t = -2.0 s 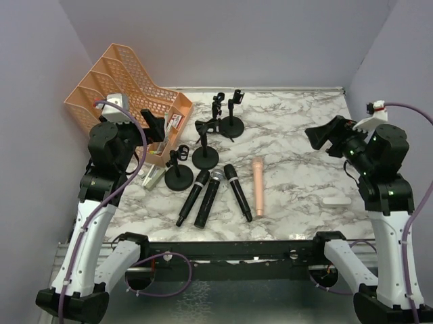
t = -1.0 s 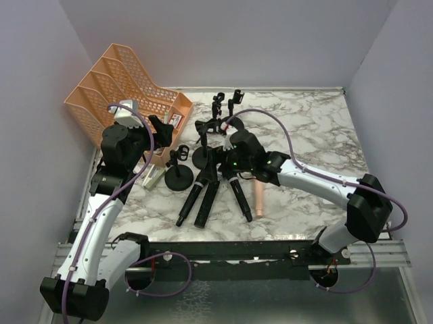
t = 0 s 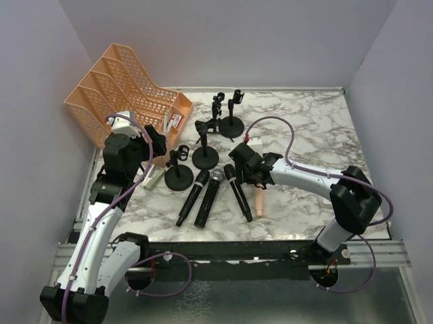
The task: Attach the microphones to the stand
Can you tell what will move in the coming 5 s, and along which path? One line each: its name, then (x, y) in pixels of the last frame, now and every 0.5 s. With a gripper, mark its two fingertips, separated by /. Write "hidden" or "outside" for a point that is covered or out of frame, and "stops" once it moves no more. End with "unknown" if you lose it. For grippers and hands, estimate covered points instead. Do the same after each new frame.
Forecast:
peach microphone: (258, 187) (262, 187) (260, 186) (260, 183) (259, 184) (258, 184) (258, 182) (265, 173) (284, 162) (299, 160) (305, 145)
black stand with ring holder: (179, 169) (179, 169) (179, 169) (179, 169) (179, 169) (181, 169) (178, 165) (188, 161) (225, 164) (262, 165) (263, 165)
robot's left gripper: (142, 140)/(164, 136) (143, 140)/(164, 136) (144, 141)/(166, 139) (154, 144)/(173, 154) (175, 152)/(183, 166) (178, 151)/(183, 160) (177, 150)/(180, 154) (178, 143)/(181, 147) (227, 154)/(229, 158) (268, 149)/(270, 153) (269, 151)/(271, 155)
robot's right gripper: (243, 178)/(260, 177) (254, 181)/(271, 181) (257, 179)/(264, 179) (257, 175)/(264, 175) (254, 177)/(261, 177) (253, 176)/(259, 176) (253, 176)/(260, 176) (259, 165)/(266, 166) (282, 150)/(289, 152) (298, 151)/(305, 154) (303, 136)/(311, 138)

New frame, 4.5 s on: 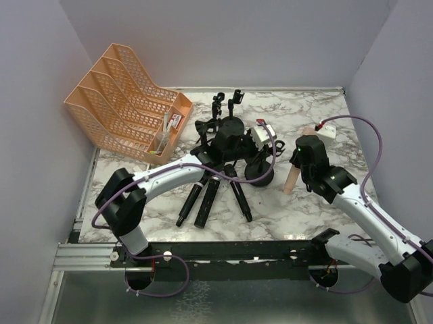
peach microphone: (299, 160) (305, 144) (310, 113) (303, 106) (300, 112) (297, 118) (301, 124) (302, 127) (299, 129) (296, 130) (294, 131)
robot's right gripper: (298, 151)/(305, 154) (304, 135)/(311, 138) (306, 101)/(314, 102) (297, 99)/(306, 100) (294, 106)/(303, 106) (292, 109)/(301, 109) (297, 117)/(304, 117) (298, 121)/(306, 122) (294, 124)/(301, 126) (291, 125)/(297, 127) (289, 126)/(295, 128)

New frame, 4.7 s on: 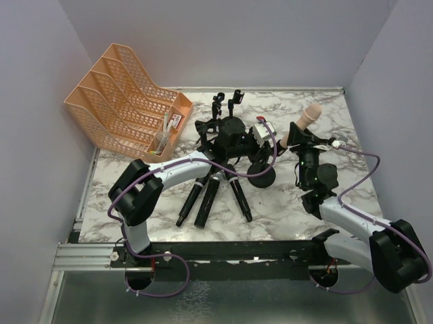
peach microphone: (295, 130) (293, 131) (290, 132) (287, 136) (287, 138) (288, 137) (288, 138) (287, 136) (284, 127) (282, 121) (282, 121)
black stand with ring holder: (264, 166) (264, 166) (264, 165) (264, 165) (264, 165) (264, 165) (264, 165) (264, 164) (262, 158) (262, 153) (262, 153)
robot's left gripper: (271, 149)/(273, 151) (272, 148)/(273, 151) (272, 148)/(273, 151) (272, 148)/(273, 151) (273, 148)/(274, 151) (272, 146)/(275, 151) (262, 141)/(269, 151) (218, 135)/(237, 142) (200, 137)/(223, 142) stops
robot's right gripper: (290, 126)/(296, 127) (288, 126)/(294, 128) (286, 126)/(292, 128) (281, 130)/(288, 132) (273, 134)/(291, 139) (281, 146)/(298, 153) (273, 156)/(290, 163) (261, 182)/(272, 185) (254, 179)/(267, 182) (256, 172)/(267, 174) (256, 174)/(267, 178)

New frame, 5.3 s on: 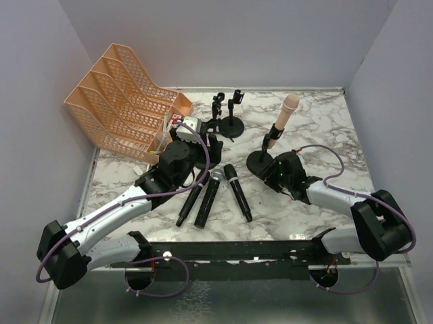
peach microphone: (282, 121) (282, 120) (276, 97) (275, 82) stops
black stand with ring holder: (262, 153) (262, 152) (259, 132) (259, 117) stops
black telescopic stand with clamp: (205, 147) (205, 147) (205, 147) (205, 147) (205, 147) (205, 147) (205, 147) (205, 146) (204, 145) (204, 142) (208, 130)
robot's left gripper: (198, 137)/(222, 142) (198, 136)/(222, 141) (197, 134)/(222, 140) (193, 132)/(218, 135) (189, 115)/(214, 115) (190, 121)/(213, 124) (189, 123)/(212, 125) (168, 124)/(192, 120) (167, 124)/(191, 121) (166, 127)/(190, 124) (166, 132)/(190, 128)
robot's right gripper: (258, 174)/(265, 181) (259, 168)/(263, 174) (259, 147)/(261, 154) (258, 131)/(261, 138) (263, 135)/(270, 144) (258, 150)/(270, 155) (224, 153)/(237, 150) (199, 145)/(212, 136) (196, 137)/(201, 132) (196, 129)/(199, 127) (199, 124)/(202, 122)

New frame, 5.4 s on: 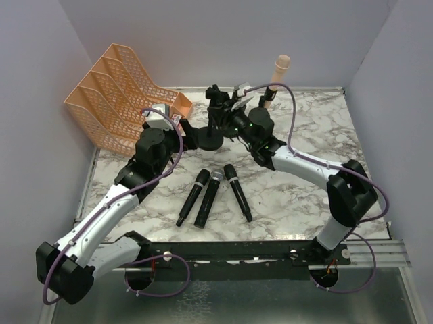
black telescopic stand with clamp: (212, 122) (240, 128) (251, 141) (251, 146) (252, 143) (253, 146) (251, 137) (249, 133) (250, 136) (254, 148) (251, 139)
robot's left gripper: (175, 130)/(198, 129) (222, 128)/(237, 134) (254, 148)/(256, 152) (256, 152)/(257, 153) (256, 151)/(257, 152) (258, 153)/(259, 154) (257, 145)/(258, 147) (254, 140)/(255, 141) (254, 142)/(255, 143) (259, 156)/(259, 158) (257, 145)/(258, 147)
robot's right gripper: (210, 106)/(214, 105) (245, 109)/(248, 108) (251, 126)/(254, 126) (250, 129)/(257, 128) (249, 132)/(252, 131) (251, 135)/(252, 133) (256, 126)/(264, 120) (244, 120)/(254, 118) (245, 126)/(248, 125) (249, 143)/(250, 140) (250, 128)/(257, 121)

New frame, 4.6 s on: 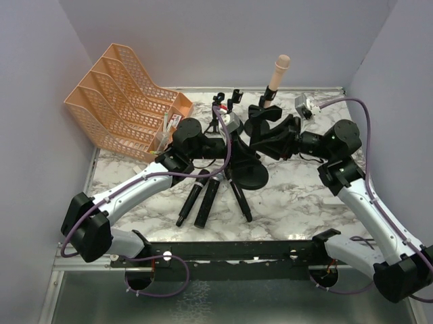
black telescopic stand with clamp: (255, 151) (250, 136) (249, 138) (250, 146) (251, 148) (251, 142) (250, 136) (249, 137) (249, 137) (250, 134) (249, 130)
robot's left gripper: (260, 157)/(261, 159) (256, 144)/(257, 145) (256, 145)/(257, 146) (256, 158)/(256, 160) (258, 157)/(259, 158) (258, 155)/(259, 156) (255, 160)/(256, 161) (253, 164)/(254, 165) (254, 160)/(255, 161) (254, 159)/(255, 160) (255, 155)/(255, 157)
robot's right gripper: (251, 145)/(252, 139) (249, 127)/(256, 121) (248, 127)/(250, 126) (250, 143)/(251, 136) (247, 133)/(252, 123) (247, 116)/(249, 114) (251, 91)/(254, 90) (251, 105)/(261, 102) (251, 136)/(258, 131) (246, 139)/(249, 137) (251, 146)/(254, 142)

